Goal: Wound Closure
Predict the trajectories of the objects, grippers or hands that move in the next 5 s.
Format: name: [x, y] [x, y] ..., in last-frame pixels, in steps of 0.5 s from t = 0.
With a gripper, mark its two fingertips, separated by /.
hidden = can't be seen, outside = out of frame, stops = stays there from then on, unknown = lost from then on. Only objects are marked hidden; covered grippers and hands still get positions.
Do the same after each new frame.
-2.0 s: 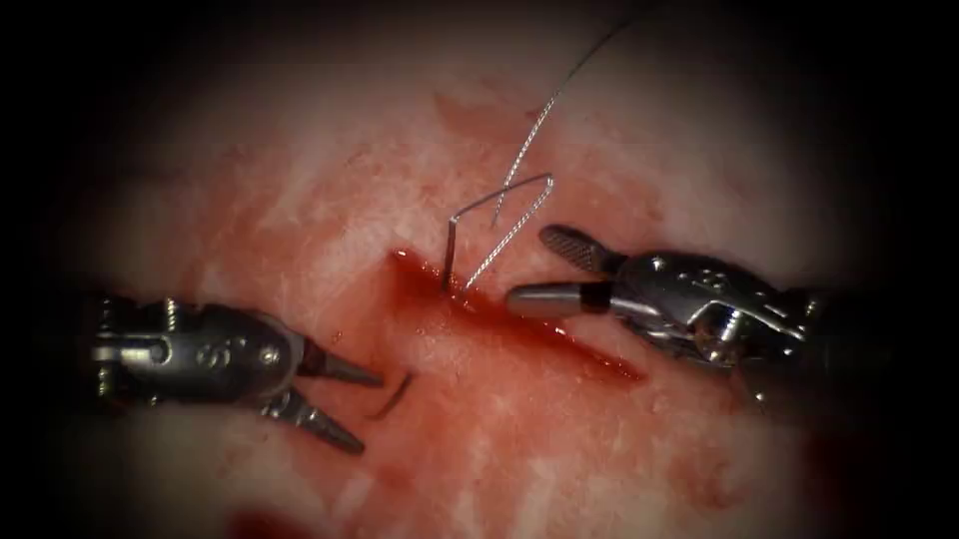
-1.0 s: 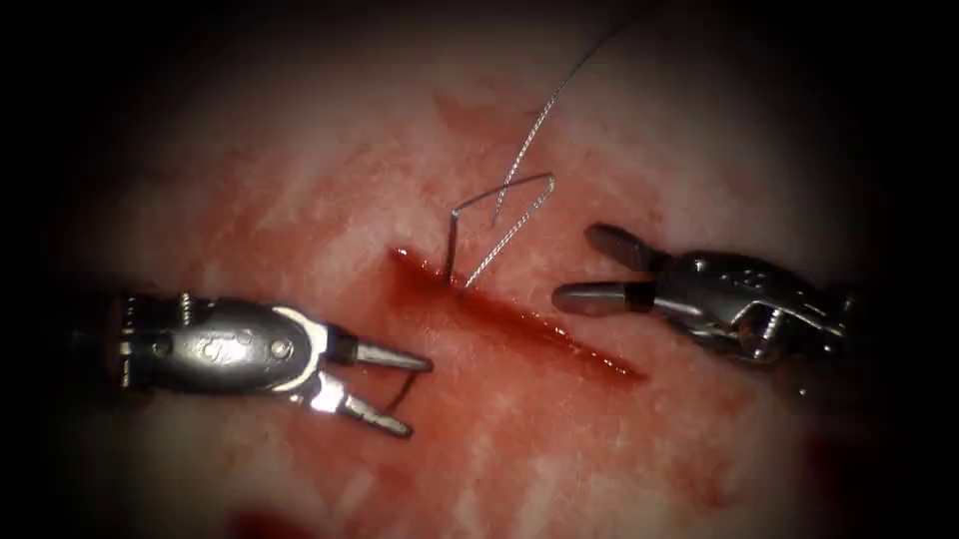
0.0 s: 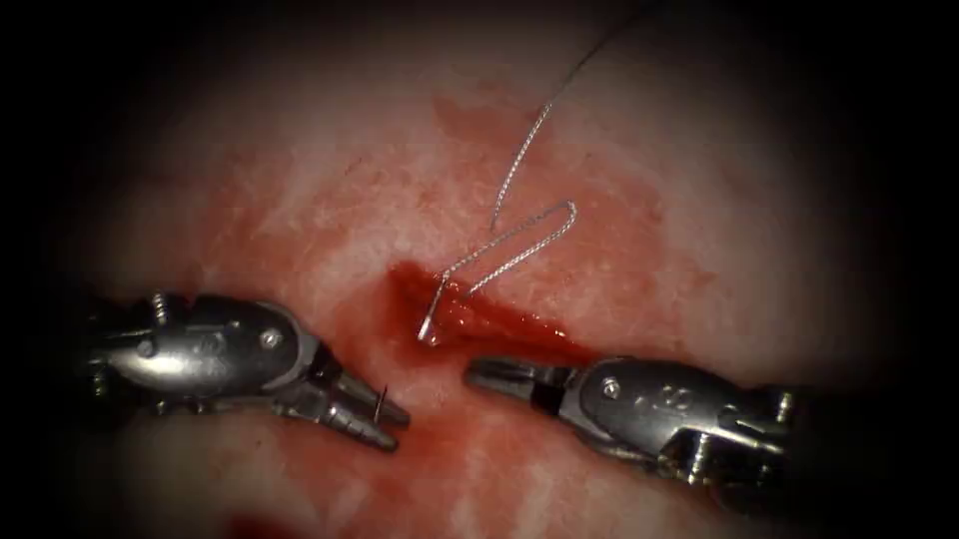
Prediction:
curved suture needle: [400, 380] [384, 401] [439, 401] [418, 386] [415, 383] [411, 365] [385, 380] [349, 393] [334, 355] [416, 195] [386, 60]
braided suture thread: [520, 199] [515, 222] [517, 214] [517, 214] [517, 214] [511, 219] [498, 235] [495, 224] [487, 234] [511, 214] [499, 196]
left gripper: [408, 419]/[396, 446] [379, 446]/[369, 470] [351, 473]/[340, 496] [412, 395]/[376, 493] [442, 373]/[420, 466] [442, 404]/[437, 431] [417, 430]/[412, 452] [370, 443]/[363, 470] [372, 393]/[363, 428] [431, 184]/[425, 224] [470, 4]/[468, 42]
right gripper: [469, 365]/[465, 376] [442, 370]/[437, 383] [432, 367]/[429, 377] [466, 352]/[463, 364] [474, 353]/[470, 367] [453, 359]/[448, 373] stops

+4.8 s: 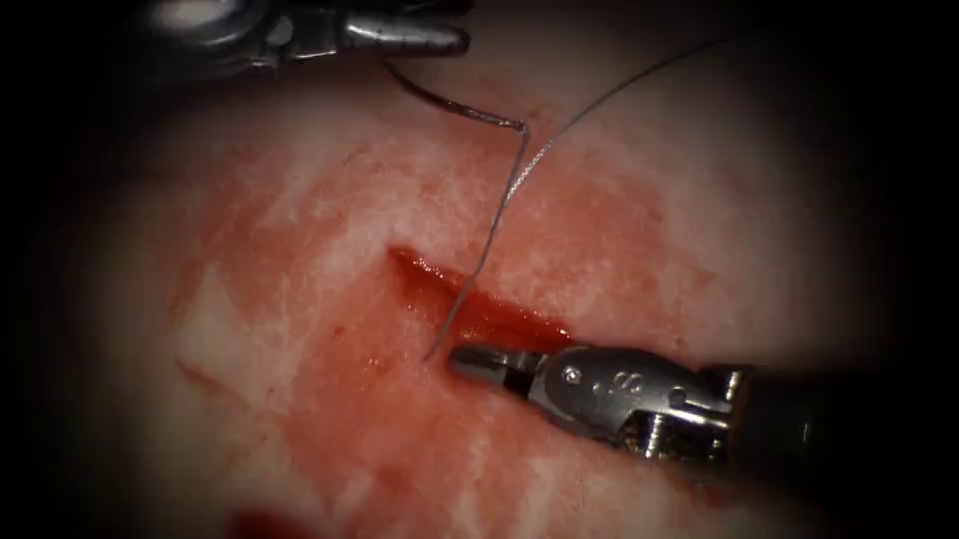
curved suture needle: [415, 78] [342, 34] [333, 16] [288, 80] [242, 128] [204, 118] [207, 116] [246, 141] [247, 162] [222, 180] [220, 180]
braided suture thread: [509, 195] [484, 199] [469, 195] [464, 235] [456, 267] [442, 271] [441, 277] [435, 317] [427, 352] [418, 385] [419, 387]
left gripper: [470, 4]/[468, 42] outside outside outside [324, 4]/[325, 29] [273, 0]/[276, 16] [270, 6]/[273, 13] [314, 36]/[319, 57] [319, 51]/[325, 79] [300, 57]/[304, 85] [298, 58]/[303, 87]
right gripper: [453, 352]/[450, 364] [453, 361]/[448, 374] [462, 341]/[441, 400] [432, 335]/[413, 404] [418, 327]/[400, 404] [446, 322]/[429, 391] [409, 363]/[402, 408] [413, 471]/[411, 494] [448, 484]/[445, 532] [503, 434]/[494, 537] [460, 398]/[456, 457]

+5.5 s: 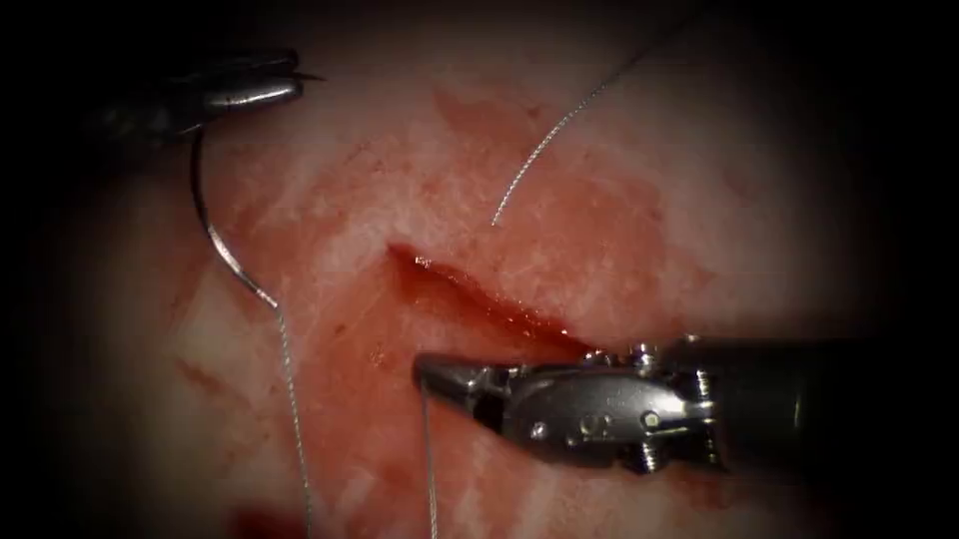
right gripper: [417, 362]/[417, 376] outside outside [503, 367]/[498, 455] [423, 360]/[421, 389] [473, 444]/[471, 460] outside [562, 418]/[554, 508] [476, 376]/[476, 461] [448, 385]/[449, 426] outside

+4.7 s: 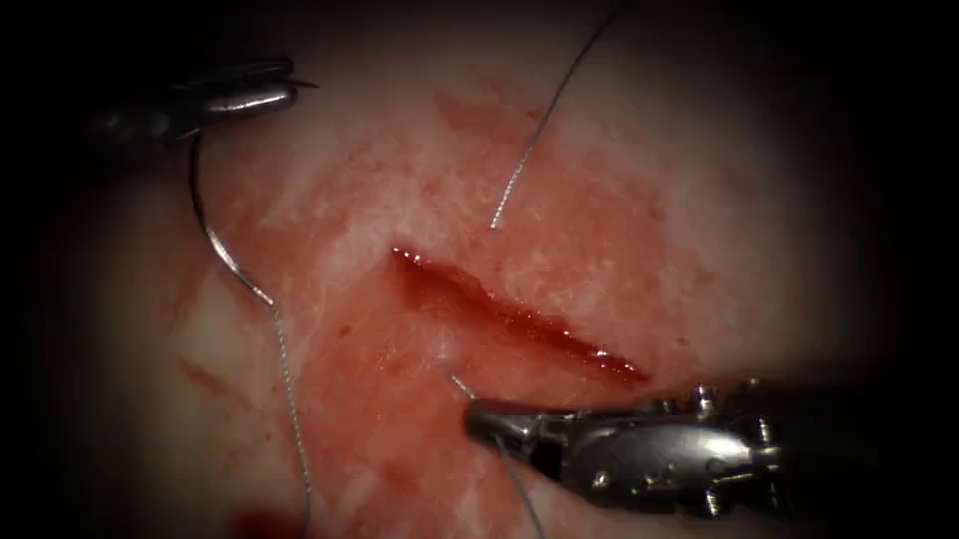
braided suture thread: [436, 404] [425, 407] [421, 407] [419, 407] [411, 408] [414, 410] [417, 412] stops
right gripper: [468, 409]/[466, 424] outside outside [449, 349]/[446, 417] [399, 349]/[397, 365] outside outside [532, 384]/[527, 470] [413, 348]/[415, 420] [425, 397]/[424, 423] outside

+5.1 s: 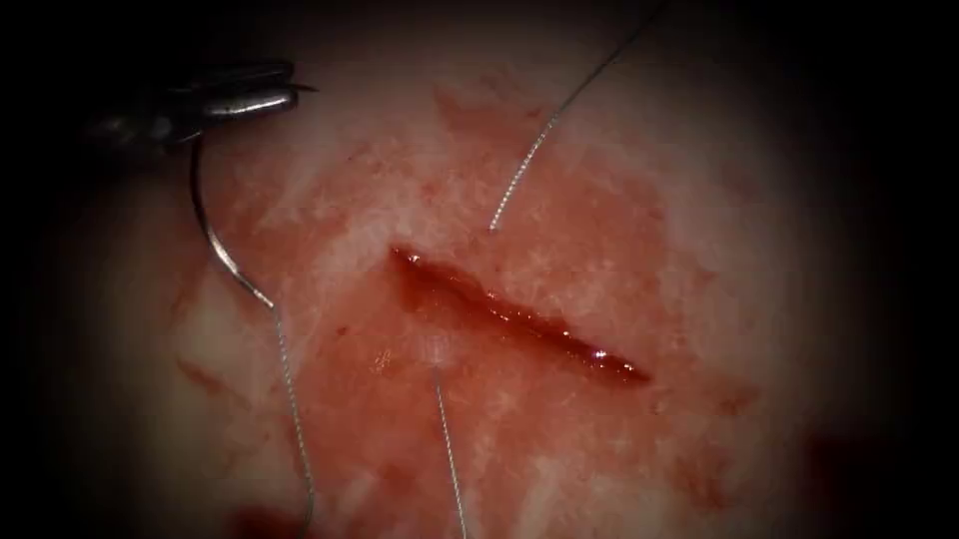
braided suture thread: [423, 415] [409, 412] [409, 412] [407, 413] [405, 414] [402, 415] [397, 415] stops
right gripper: outside outside [526, 382]/[521, 466] [482, 401]/[478, 460] [437, 419]/[435, 455] [402, 434]/[400, 451] outside outside [545, 478]/[543, 517] [422, 342]/[421, 418] [402, 416]/[400, 452]

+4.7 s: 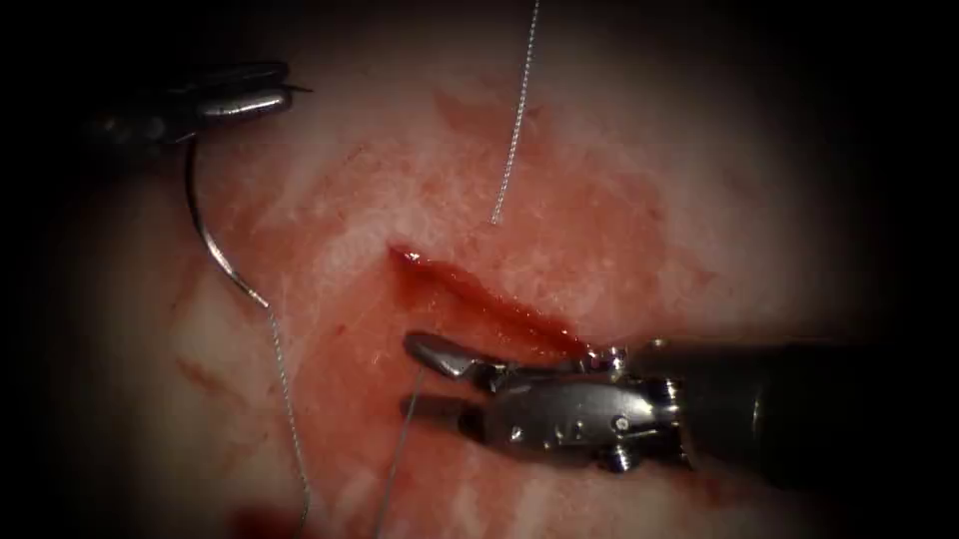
curved suture needle: [211, 189] [211, 189] [210, 189] [209, 189] [208, 189] [207, 189] [202, 187] [196, 186] [196, 186] [186, 178] [205, 159]
left gripper: [288, 70]/[291, 100] [286, 70]/[289, 99] [285, 70]/[288, 99] [285, 70]/[288, 99] [285, 70]/[288, 99] [282, 70]/[286, 99] [277, 69]/[280, 97] [270, 67]/[273, 96] [270, 67]/[273, 96] [258, 61]/[261, 90] [277, 54]/[280, 75]
right gripper: [406, 341]/[402, 406] [400, 466]/[399, 482] outside [514, 518]/[512, 537] [531, 341]/[508, 425] [549, 190]/[512, 259] [514, 117]/[479, 165] [485, 141]/[481, 154] [485, 135]/[481, 148] [545, 103]/[512, 177] [592, 211]/[556, 305]

